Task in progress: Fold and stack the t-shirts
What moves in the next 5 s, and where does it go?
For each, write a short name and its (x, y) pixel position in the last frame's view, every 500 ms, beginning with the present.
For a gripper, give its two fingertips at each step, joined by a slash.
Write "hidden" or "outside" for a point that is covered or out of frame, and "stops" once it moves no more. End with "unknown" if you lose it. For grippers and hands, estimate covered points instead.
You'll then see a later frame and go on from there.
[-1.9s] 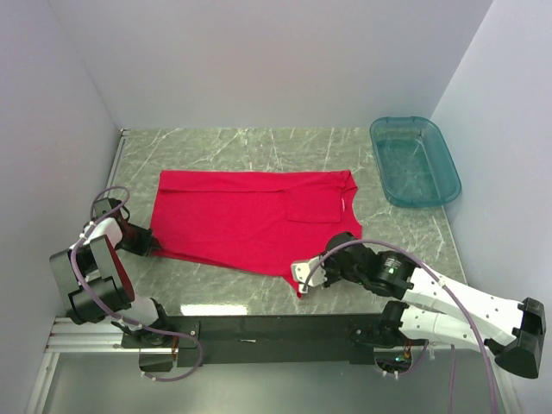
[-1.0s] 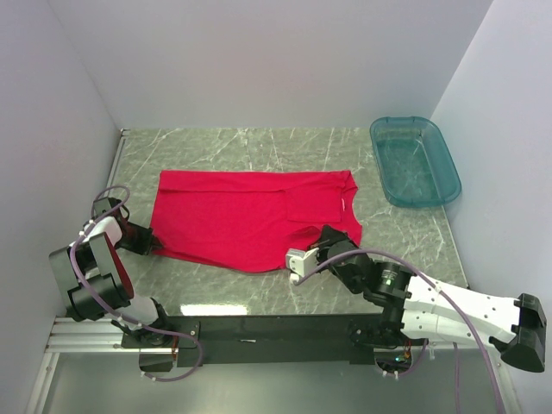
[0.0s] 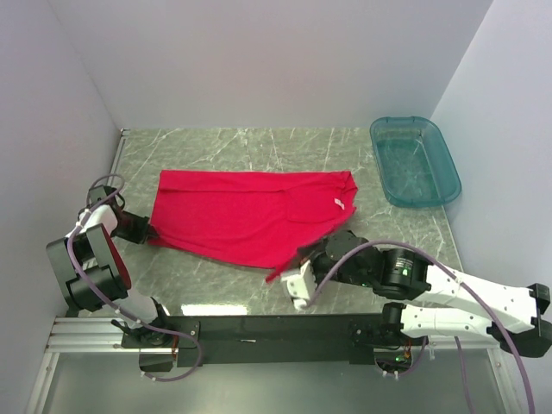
robot's left gripper: (158, 235)/(158, 235) (157, 234)/(157, 234) (156, 232)/(156, 232) (157, 232)/(157, 232) (158, 232)/(158, 232) (158, 225)/(158, 225) (153, 215)/(153, 215) (152, 219)/(152, 219) (159, 245)/(159, 245) (153, 245)/(153, 245) (151, 238)/(151, 238)
robot's right gripper: (297, 250)/(297, 250) (326, 267)/(326, 267) (331, 273)/(331, 273) (322, 239)/(322, 239) (313, 243)/(313, 243) (328, 226)/(328, 226) (335, 219)/(335, 219) (338, 213)/(338, 213) (339, 211)/(339, 211) (343, 213)/(343, 213) (339, 221)/(339, 221)

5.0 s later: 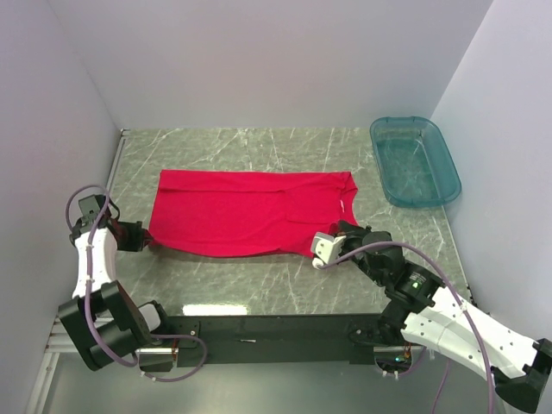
robot's left gripper: (151, 238)/(151, 238) (151, 235)/(151, 235) (149, 229)/(149, 229) (153, 223)/(153, 223) (154, 210)/(154, 210) (158, 209)/(158, 209) stops
robot's right gripper: (339, 221)/(339, 221) (340, 219)/(340, 219) (341, 211)/(341, 211) (343, 209)/(343, 209) (344, 209)/(344, 209) (345, 210)/(345, 210) (341, 207)/(341, 207) (341, 199)/(341, 199) (341, 192)/(341, 192) (339, 191)/(339, 191) (338, 188)/(338, 188)

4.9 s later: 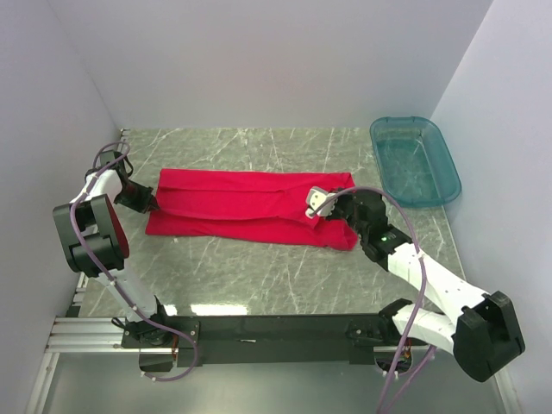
robot's left gripper: (158, 208)/(158, 208) (158, 208)/(158, 208) (157, 208)/(157, 208) (157, 208)/(157, 208) (157, 210)/(158, 209) (153, 212)/(160, 201) (150, 197)/(158, 184) (152, 207)/(160, 194) (153, 214)/(161, 202) (153, 215)/(162, 203) (158, 216)/(166, 204)
robot's right gripper: (338, 188)/(338, 188) (338, 188)/(338, 188) (336, 183)/(336, 183) (336, 182)/(336, 182) (336, 182)/(336, 182) (336, 182)/(336, 182) (333, 179)/(333, 179) (331, 177)/(331, 177) (331, 176)/(331, 176) (324, 167)/(331, 154) (322, 197)/(324, 184)

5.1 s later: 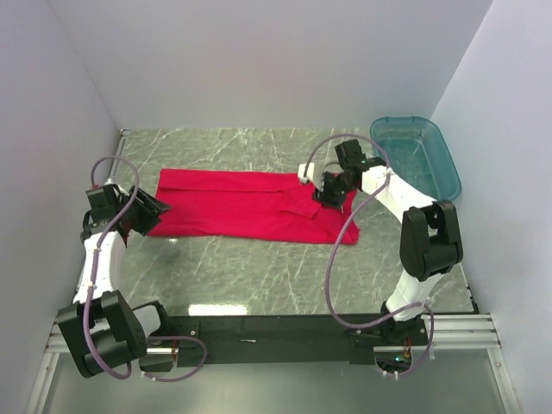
robot's left gripper: (160, 218)/(169, 206) (161, 220)/(173, 207) (161, 221)/(174, 208) (162, 221)/(174, 208) (162, 221)/(174, 208) (165, 213)/(178, 202) (220, 165)/(233, 168) (247, 165)/(256, 172) (267, 168)/(275, 176) (267, 172)/(273, 178) (270, 176)/(270, 176)
robot's right gripper: (322, 207)/(324, 195) (315, 219)/(315, 208) (314, 216)/(315, 210) (311, 204)/(311, 204) (290, 187)/(297, 174) (307, 212)/(311, 201) (316, 218)/(320, 208) (320, 217)/(324, 207) stops

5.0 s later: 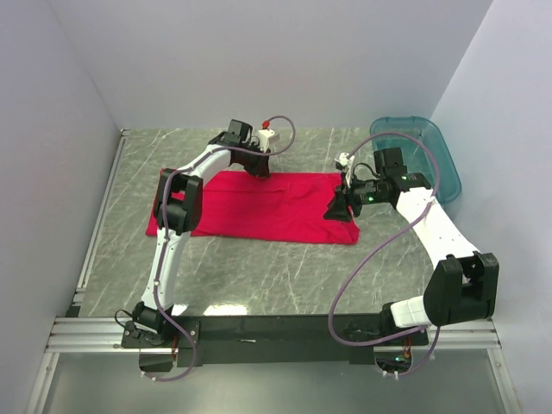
red t-shirt: (254, 205) (232, 194) (223, 188) (223, 188) (223, 188) (223, 188) (224, 192) (238, 219) (264, 240) (270, 240) (270, 240)
robot's left gripper: (270, 176)/(270, 176) (248, 163)/(248, 163) (217, 157)/(224, 156) (137, 139)/(164, 127) (101, 204)/(128, 183) (105, 212)/(133, 192) (108, 213)/(135, 193) (119, 207)/(147, 190) (179, 203)/(197, 192) (230, 180)/(246, 175) (242, 177)/(251, 175)
robot's right gripper: (323, 216)/(327, 207) (325, 215)/(329, 206) (325, 216)/(329, 207) (266, 255)/(263, 240) (190, 252)/(188, 237) (186, 234)/(185, 224) (189, 234)/(189, 234) (245, 268)/(245, 268) (295, 284)/(295, 284) (316, 253)/(319, 226) (330, 213)/(343, 198)

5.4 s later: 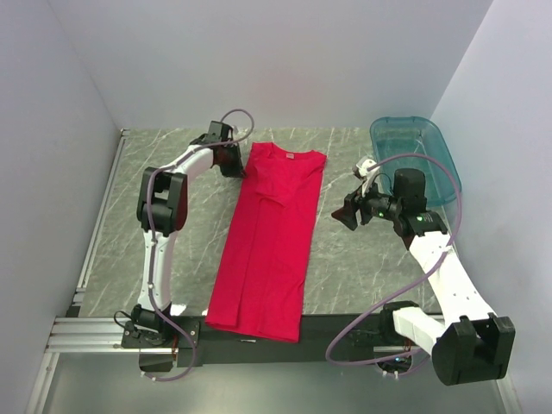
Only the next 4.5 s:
red t-shirt: (270, 240) (249, 228) (243, 222) stops
robot's left gripper: (245, 176)/(245, 176) (205, 171)/(205, 171) (195, 163)/(203, 157) (158, 150)/(186, 151) (178, 189)/(206, 211) (207, 245)/(211, 272) (230, 283)/(218, 316) (229, 286)/(218, 316) (231, 292)/(224, 312) (232, 301)/(225, 318)
robot's right gripper: (332, 213)/(345, 199) (332, 214)/(344, 200) (324, 236)/(330, 218) (294, 305)/(283, 286) (285, 308)/(276, 294) (284, 290)/(284, 290) (285, 288)/(285, 288) (285, 283)/(285, 283) stops

